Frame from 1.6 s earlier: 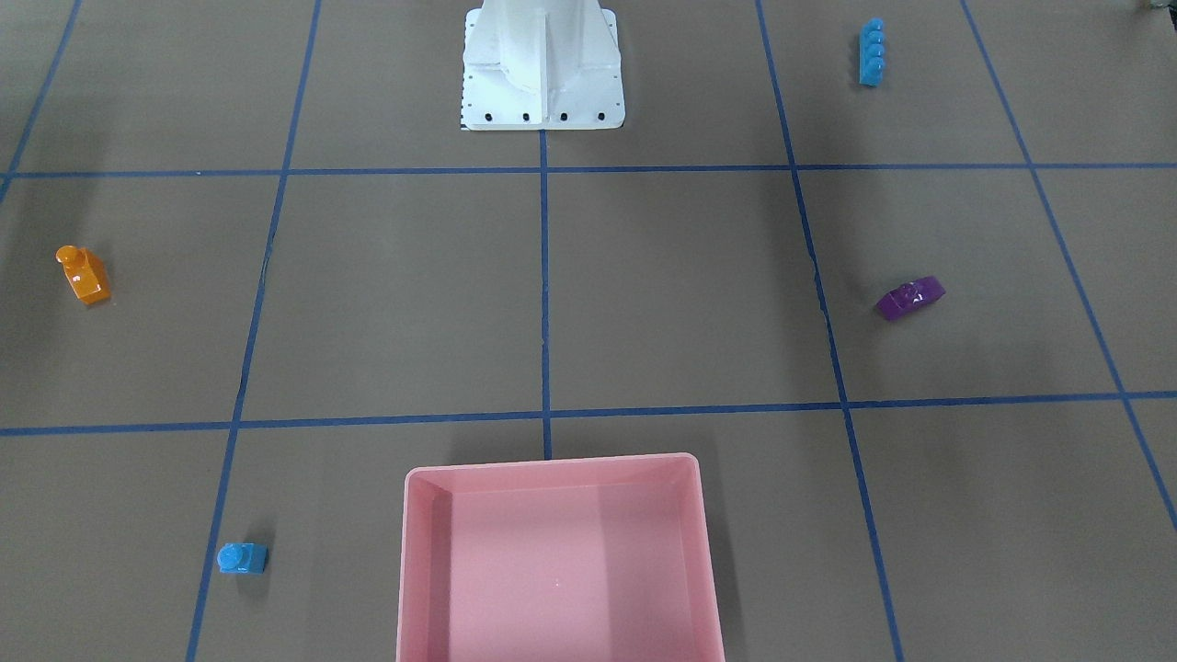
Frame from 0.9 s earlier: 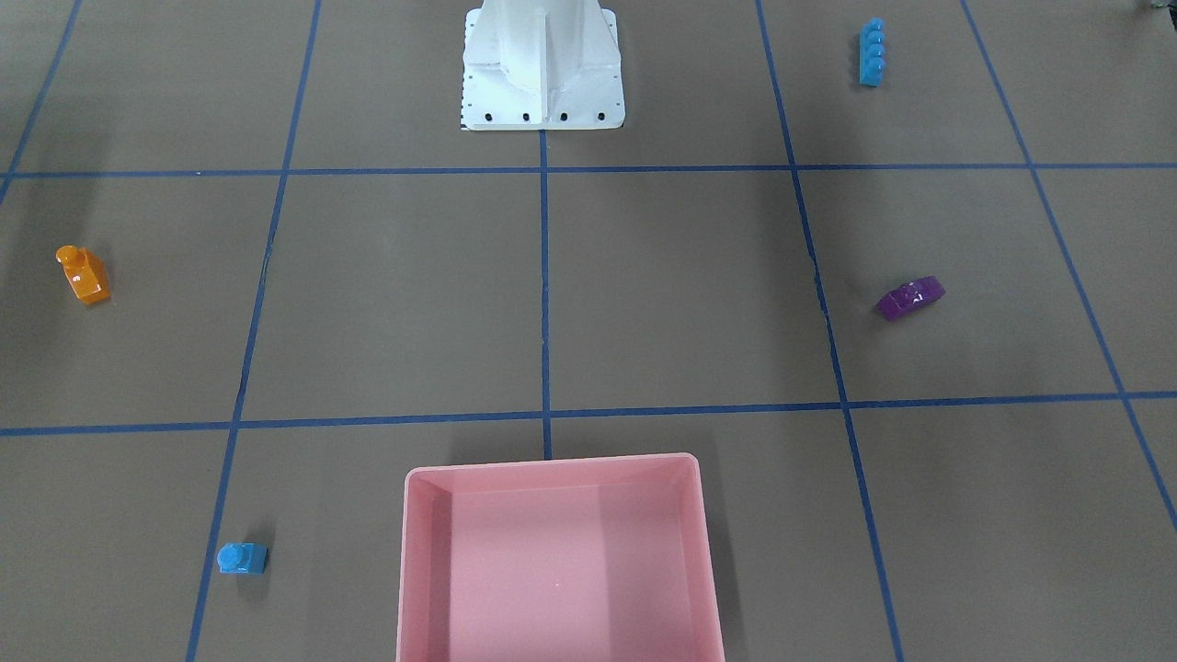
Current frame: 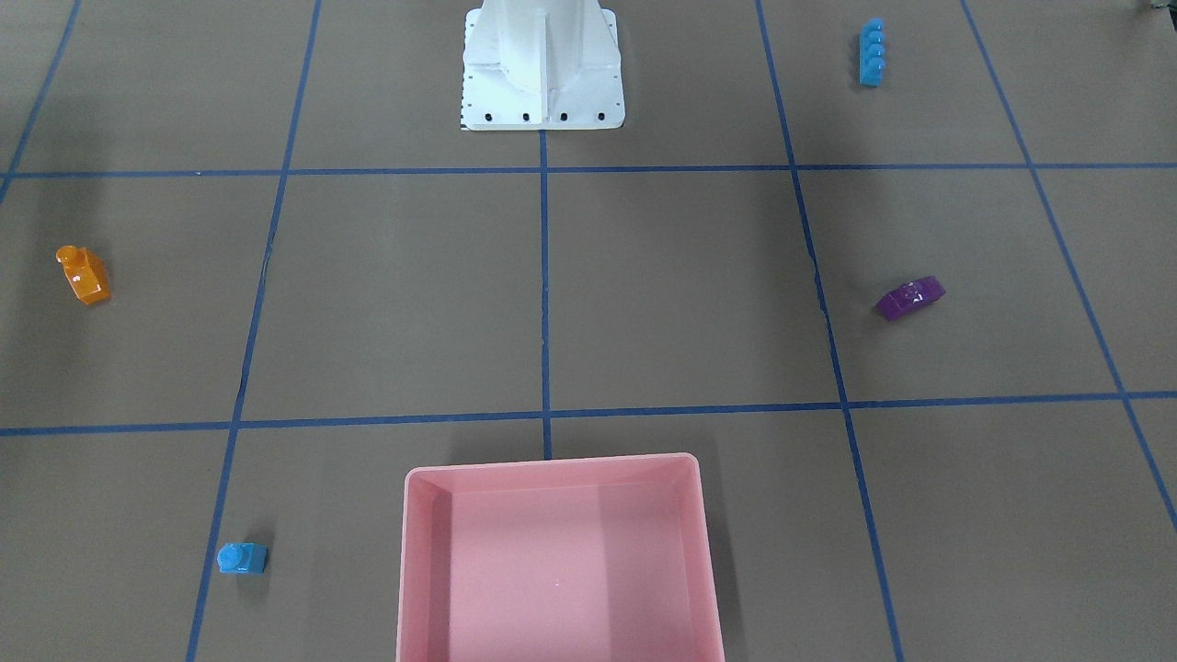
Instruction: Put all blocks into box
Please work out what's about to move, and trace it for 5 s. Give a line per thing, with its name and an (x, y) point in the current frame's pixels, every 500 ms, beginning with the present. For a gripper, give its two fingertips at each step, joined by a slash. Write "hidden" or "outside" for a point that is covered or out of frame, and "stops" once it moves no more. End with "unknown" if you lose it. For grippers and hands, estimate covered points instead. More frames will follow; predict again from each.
orange block: (83, 276) (83, 276) (83, 276) (83, 276) (83, 276) (85, 287) (88, 297) (97, 318) (206, 393) (322, 470) (438, 546)
robot's right gripper: outside outside (52, 253)/outside (102, 248)/(33, 264) (115, 249)/(52, 265) (119, 257)/(66, 271) (109, 269)/(84, 276) (128, 309)/(102, 317) (233, 380)/(206, 386) (407, 495)/(376, 495) (485, 543)/(453, 540)

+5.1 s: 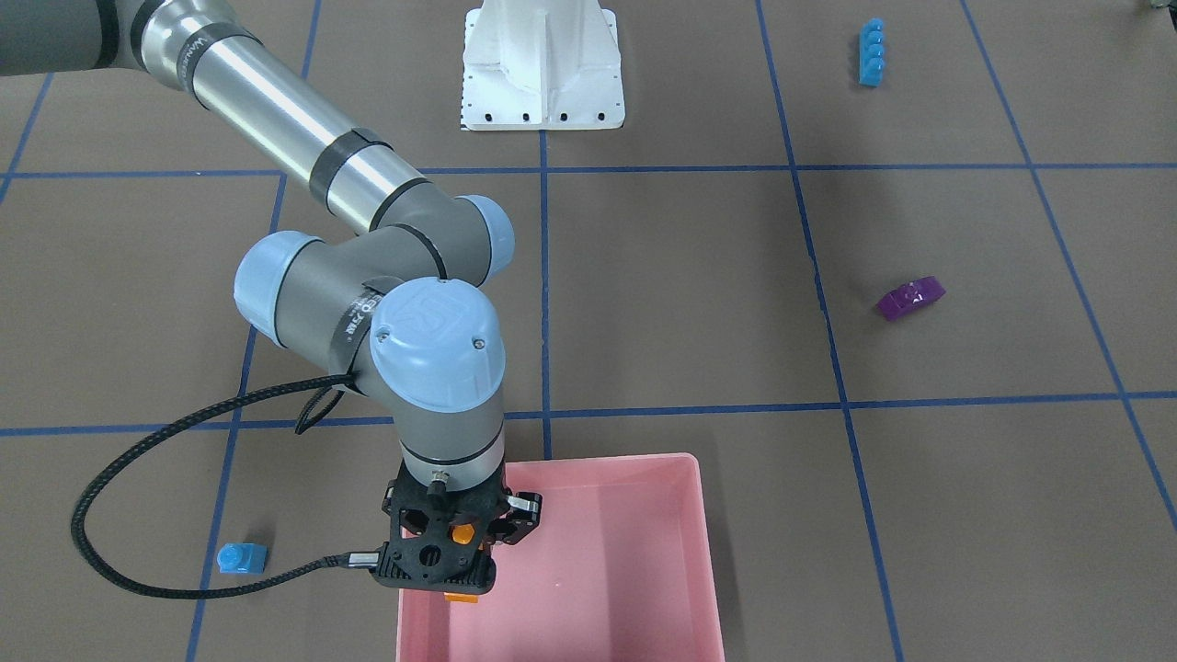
orange block: (463, 563) (478, 556) (493, 550) stops
purple curved block: (910, 298) (910, 298) (910, 298) (910, 298) (910, 298) (910, 298) (893, 303) (838, 319) (783, 335) (726, 365) (663, 450)
robot's left gripper: outside outside outside/(1163, 202) (1112, 261)/(1046, 216) (1012, 282)/(959, 238) (951, 315)/(905, 272) (931, 328)/(892, 291) (904, 314)/(886, 298) (828, 298)/(804, 287) (733, 392)/(704, 386) (661, 513)/(629, 513)
robot's right gripper: (490, 543)/(455, 540) (519, 538)/(437, 531) (481, 493)/(392, 488) (324, 392)/(229, 397) (167, 310)/(70, 322) (104, 280)/(6, 295) (101, 278)/(2, 294) (103, 279)/(4, 295) (103, 282)/(4, 297) (103, 300)/(6, 316) (112, 344)/(16, 361)

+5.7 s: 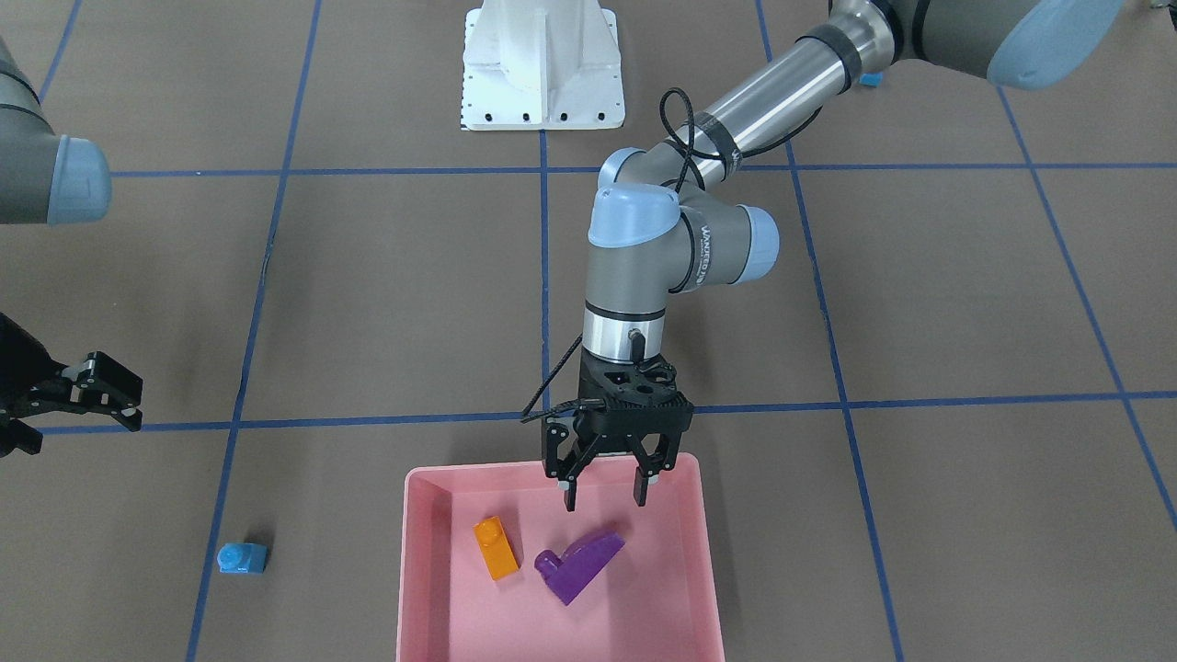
small blue block: (241, 557) (241, 557) (241, 557) (241, 557) (242, 558) (296, 573) (350, 589) (399, 612) (443, 641) (465, 657) (465, 657)
robot's left gripper: (634, 503)/(583, 506) (644, 486)/(566, 483) (724, 435)/(650, 415) (781, 390)/(709, 363) (785, 387)/(713, 360) (784, 386)/(712, 359) (782, 385)/(710, 358) (780, 384)/(709, 358) (782, 383)/(711, 356) (813, 337)/(747, 309) (895, 267)/(833, 242)
robot's right gripper: (147, 421)/(57, 442) (174, 461)/(83, 482) (228, 519)/(141, 536) (277, 548)/(199, 553) (288, 552)/(224, 553) (266, 564)/(238, 564) (336, 586)/(307, 582) (448, 592)/(417, 585) (489, 565)/(411, 545) (475, 489)/(384, 470) (389, 441)/(296, 431)

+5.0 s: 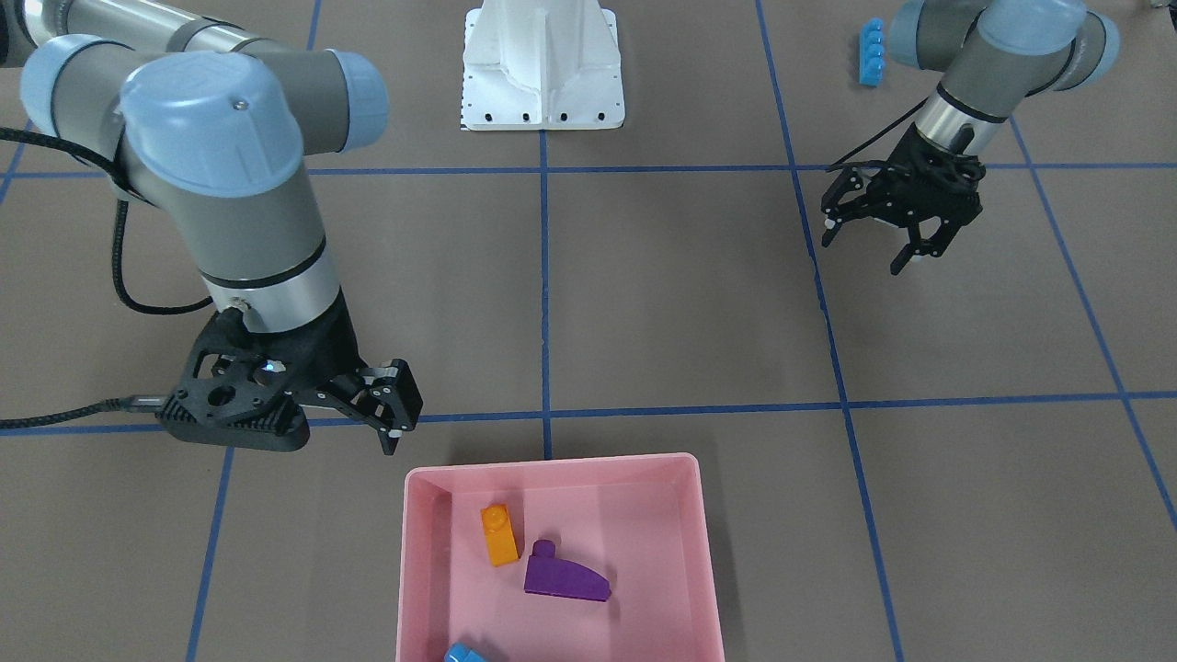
long blue block: (872, 52) (872, 52) (872, 52) (872, 52) (872, 52) (872, 52) (872, 52) (871, 52) (869, 52) (852, 67) (818, 99)
robot's left gripper: (889, 272)/(826, 247) (936, 203)/(879, 185) (920, 137)/(866, 125) (912, 97)/(858, 91) (899, 80)/(848, 74) (898, 71)/(850, 63) (897, 69)/(855, 61) (892, 71)/(865, 65) (887, 71)/(868, 67) (865, 71)/(846, 67) (831, 112)/(811, 107)
robot's right gripper: (396, 444)/(303, 434) (333, 418)/(239, 413) (320, 421)/(224, 416) (319, 421)/(223, 416) (316, 419)/(218, 417) (316, 416)/(217, 414) (315, 413)/(216, 412) (313, 414)/(214, 413) (314, 415)/(215, 413) (300, 416)/(200, 415) (210, 405)/(108, 409)

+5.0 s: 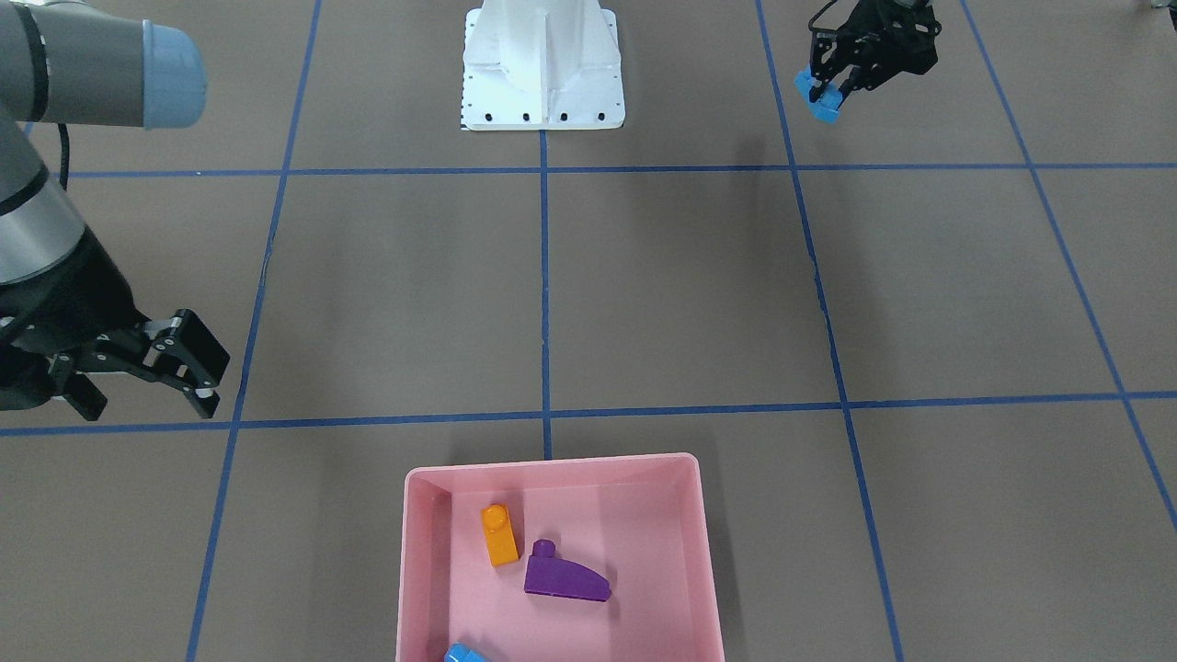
long blue block: (820, 96) (786, 139) (743, 230) (699, 328) (671, 459) (638, 548) (601, 583) (647, 581) stops
robot's left gripper: (834, 108)/(814, 104) (805, 152)/(784, 144) (763, 226)/(739, 218) (729, 329)/(700, 322) (680, 473)/(646, 471) (674, 554)/(639, 558) (679, 518)/(590, 518) (716, 434)/(627, 418) (718, 418)/(630, 400) (715, 412)/(626, 394) (709, 400)/(620, 378)
robot's right gripper: (219, 407)/(117, 410) (81, 372)/outside outside outside outside outside outside outside outside outside outside

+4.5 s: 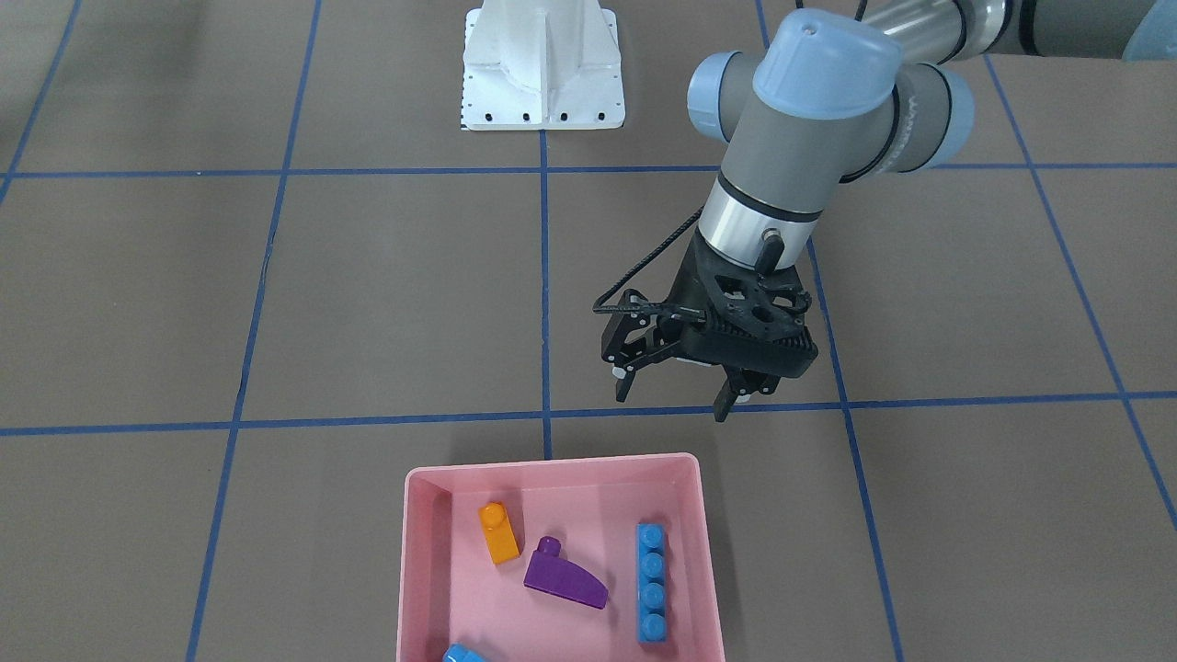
robot's left gripper: (715, 412)/(627, 393) (709, 399)/(619, 377) (702, 386)/(611, 361) (702, 379)/(611, 353) (701, 375)/(610, 347) (700, 373)/(609, 346) (697, 372)/(606, 344) (696, 361)/(605, 333) (730, 307)/(649, 277) (839, 267)/(765, 237) (1012, 268)/(931, 238)

